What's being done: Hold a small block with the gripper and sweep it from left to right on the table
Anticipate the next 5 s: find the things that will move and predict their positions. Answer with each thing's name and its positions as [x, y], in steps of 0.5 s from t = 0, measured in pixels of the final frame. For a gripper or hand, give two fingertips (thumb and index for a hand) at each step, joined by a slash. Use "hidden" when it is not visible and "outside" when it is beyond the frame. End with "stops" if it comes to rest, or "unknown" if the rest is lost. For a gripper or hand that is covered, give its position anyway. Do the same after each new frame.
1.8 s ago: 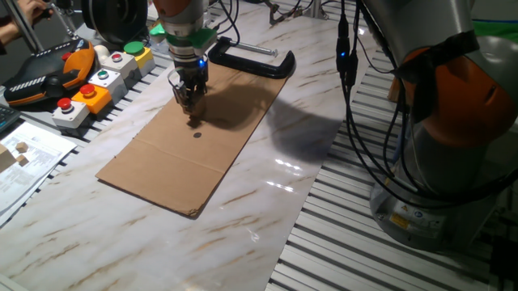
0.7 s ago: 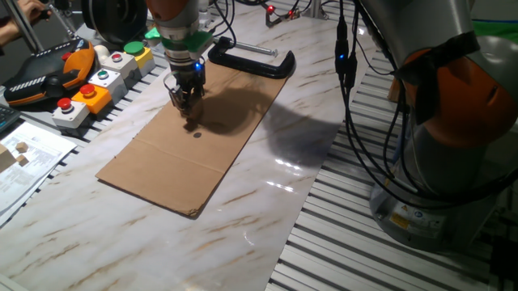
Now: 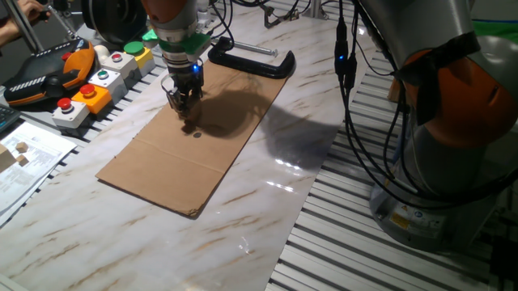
small wooden block: [189, 112] [188, 113] [187, 114] [185, 116] [185, 117] [183, 120] [182, 121] [180, 123] [179, 124] stops
black two-finger gripper: [183, 118]/[197, 103] [181, 120]/[195, 105] [180, 121]/[194, 106] [179, 123]/[193, 107] [177, 124]/[193, 109] [176, 127]/[191, 112] [175, 129]/[190, 113] [173, 130]/[189, 115] [172, 132]/[187, 116] stops

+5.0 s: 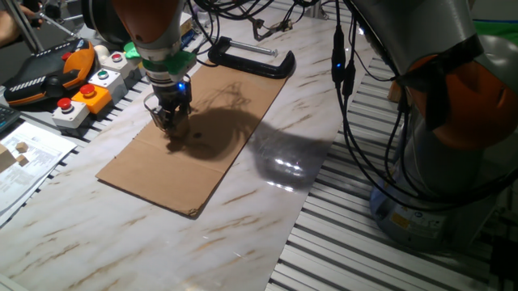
human hand: [30, 19]/[36, 14] [30, 19]/[36, 14] [32, 19]/[37, 12] [36, 14]/[44, 6] [51, 8]/[59, 2] stops

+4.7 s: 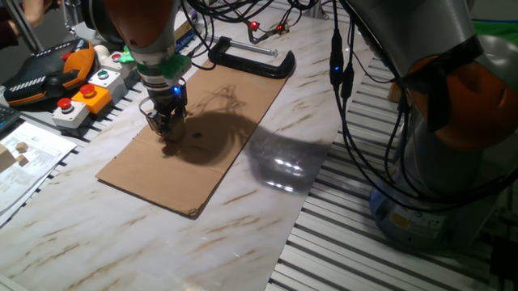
small wooden block: [173, 131] [172, 132] [170, 133] [168, 135] [166, 137] [163, 139] [161, 141] [159, 142] [158, 144] [156, 147] [154, 149]
black two-finger gripper: [165, 138]/[181, 123] [164, 140]/[180, 124] [162, 141]/[179, 125] [160, 143]/[176, 127] [157, 145]/[174, 129] [155, 146]/[172, 130] [153, 148]/[170, 132] [151, 150]/[168, 134] [149, 152]/[167, 135] [147, 155]/[164, 138] [145, 157]/[163, 140]
human hand: [53, 7]/[61, 2] [52, 7]/[60, 2] [51, 7]/[59, 2] [48, 8]/[56, 3] [44, 10]/[51, 4] [39, 12]/[47, 5] [38, 13]/[46, 6] stops

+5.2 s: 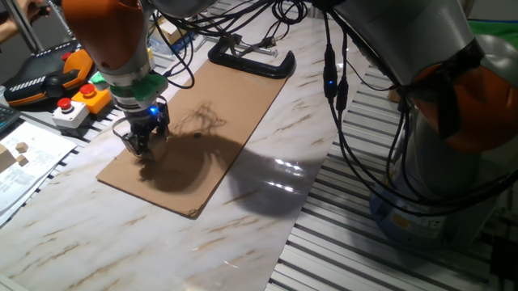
small wooden block: [154, 150] [152, 151] [151, 153] [150, 155] [148, 157] [146, 159] [145, 160] [144, 162] stops
black two-finger gripper: [145, 158]/[163, 141] [144, 159]/[161, 142] [142, 161]/[160, 144] [141, 163]/[158, 146] [139, 165]/[157, 148] [137, 168]/[156, 149] [136, 169]/[155, 151] [134, 171]/[154, 152] stops

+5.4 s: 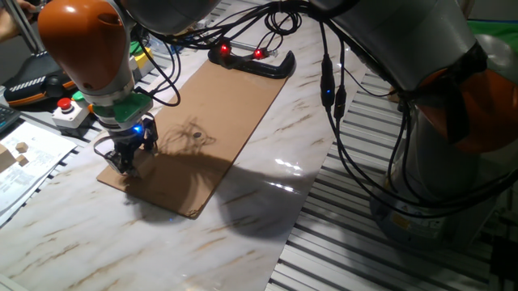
black two-finger gripper: [132, 172]/[151, 154] [132, 172]/[151, 154] [132, 172]/[151, 154] [132, 172]/[152, 154] [130, 172]/[152, 153] [128, 170]/[152, 150] [126, 166]/[151, 146] [126, 157]/[150, 139] [132, 140]/[153, 124] [147, 122]/[160, 110] [159, 110]/[166, 101]
human hand: [32, 19]/[37, 12] [32, 19]/[37, 12] [32, 19]/[37, 12] [32, 18]/[37, 12] [31, 17]/[37, 11] [29, 17]/[35, 10] [22, 18]/[28, 11] [13, 21]/[18, 13] [7, 22]/[12, 14] outside outside

